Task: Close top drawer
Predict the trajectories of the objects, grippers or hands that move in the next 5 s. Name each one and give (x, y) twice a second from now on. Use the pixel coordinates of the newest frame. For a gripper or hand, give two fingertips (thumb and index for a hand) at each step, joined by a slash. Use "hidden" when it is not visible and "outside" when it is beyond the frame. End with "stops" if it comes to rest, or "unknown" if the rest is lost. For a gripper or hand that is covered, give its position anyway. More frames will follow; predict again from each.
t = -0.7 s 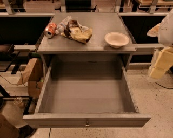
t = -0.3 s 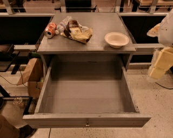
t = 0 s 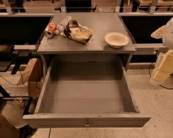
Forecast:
grey top drawer: (87, 91) (87, 91) (87, 91) (87, 91) (87, 91) (87, 89) (87, 87) (87, 84) (87, 81) (87, 78) (87, 75)
robot gripper with yellow fingers: (151, 36)/(153, 83) (156, 56)/(156, 107) (151, 83)/(147, 123) (139, 109)/(135, 131) (122, 127)/(123, 130) (117, 124)/(117, 127) (113, 119)/(114, 122) (111, 114)/(112, 116) (109, 108)/(109, 110) (107, 103)/(108, 105) (105, 98)/(105, 100)
human hand: outside outside outside outside outside outside outside outside outside (1, 72)/(6, 69) (5, 63)/(11, 60)

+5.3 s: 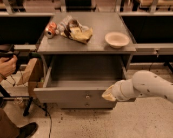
grey top drawer: (87, 74) (87, 71) (87, 70) (87, 68) (87, 66) (87, 65) (86, 63) (86, 61) (87, 59) (87, 58) (86, 57)
robot gripper with yellow fingers: (102, 95)/(103, 97) (102, 91)/(103, 92) (102, 89)/(102, 91) (102, 87)/(102, 89) (102, 84)/(103, 86) (103, 81)/(103, 83) (102, 78)/(103, 80) (102, 75)/(103, 77) (101, 72)/(102, 74) (101, 70)/(101, 72) (100, 68)/(101, 70)

